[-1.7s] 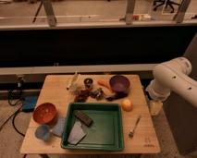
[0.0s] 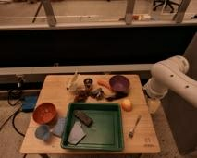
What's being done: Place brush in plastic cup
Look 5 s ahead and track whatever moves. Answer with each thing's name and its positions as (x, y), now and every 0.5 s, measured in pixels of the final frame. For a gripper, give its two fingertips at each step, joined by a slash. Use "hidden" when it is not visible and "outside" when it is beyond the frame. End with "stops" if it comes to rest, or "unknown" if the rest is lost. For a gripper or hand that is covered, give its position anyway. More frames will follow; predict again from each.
robot's right gripper: (149, 113)/(142, 91) (144, 109)/(138, 88) (138, 108)/(132, 87) (131, 109)/(124, 88) (126, 108)/(119, 88) (120, 108)/(113, 89) (116, 109)/(108, 90) (113, 109)/(105, 90) (112, 105)/(105, 87) (111, 105)/(104, 88) (110, 105)/(103, 88)

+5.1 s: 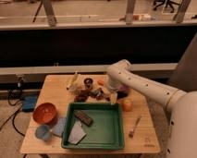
black brush: (117, 97) (117, 97) (117, 97) (117, 97) (117, 97) (117, 97) (116, 97) (113, 96) (108, 96) (103, 96) (98, 95)
purple bowl: (119, 84) (119, 84) (119, 84) (119, 84) (119, 84) (119, 84) (119, 84) (118, 83) (116, 82) (115, 82) (114, 81)
robot's right gripper: (110, 104)/(103, 88) (111, 103)/(104, 87) (112, 103)/(105, 87) (109, 101)/(104, 89) (109, 103)/(102, 88) (108, 105)/(102, 90) (109, 107)/(102, 92) (107, 103)/(104, 95) (106, 101)/(104, 96) (105, 98)/(104, 96) (102, 97)/(100, 95)

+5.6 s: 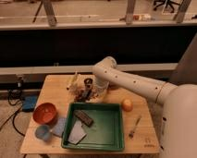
black brush: (92, 95) (87, 96) (83, 97) (78, 97) (73, 98) (69, 99) (64, 101) (60, 102) (56, 104) (52, 111) (45, 119)
grey and brown toy animal: (92, 93) (92, 93) (91, 93) (90, 93) (89, 93) (88, 93) (88, 93) (88, 93) (88, 93) (88, 93) hidden
robot's right gripper: (96, 97)/(95, 94) (92, 96)/(90, 94) (87, 97)/(85, 95) (83, 98)/(81, 96) (79, 97)/(76, 95) (74, 97)/(71, 95) (69, 97)/(66, 96) (63, 99)/(60, 97) (60, 100)/(57, 99) (58, 104)/(56, 104) (51, 112)/(49, 112)

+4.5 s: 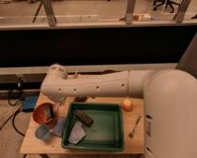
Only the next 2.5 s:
black brush: (52, 111) (45, 119) (41, 123) (40, 125) (40, 128) (39, 131)
robot's right gripper: (58, 104)/(56, 104) (51, 112)/(49, 112) (43, 116)/(41, 116) (41, 118)/(39, 118) (39, 120)/(37, 121) (37, 124)/(35, 125)

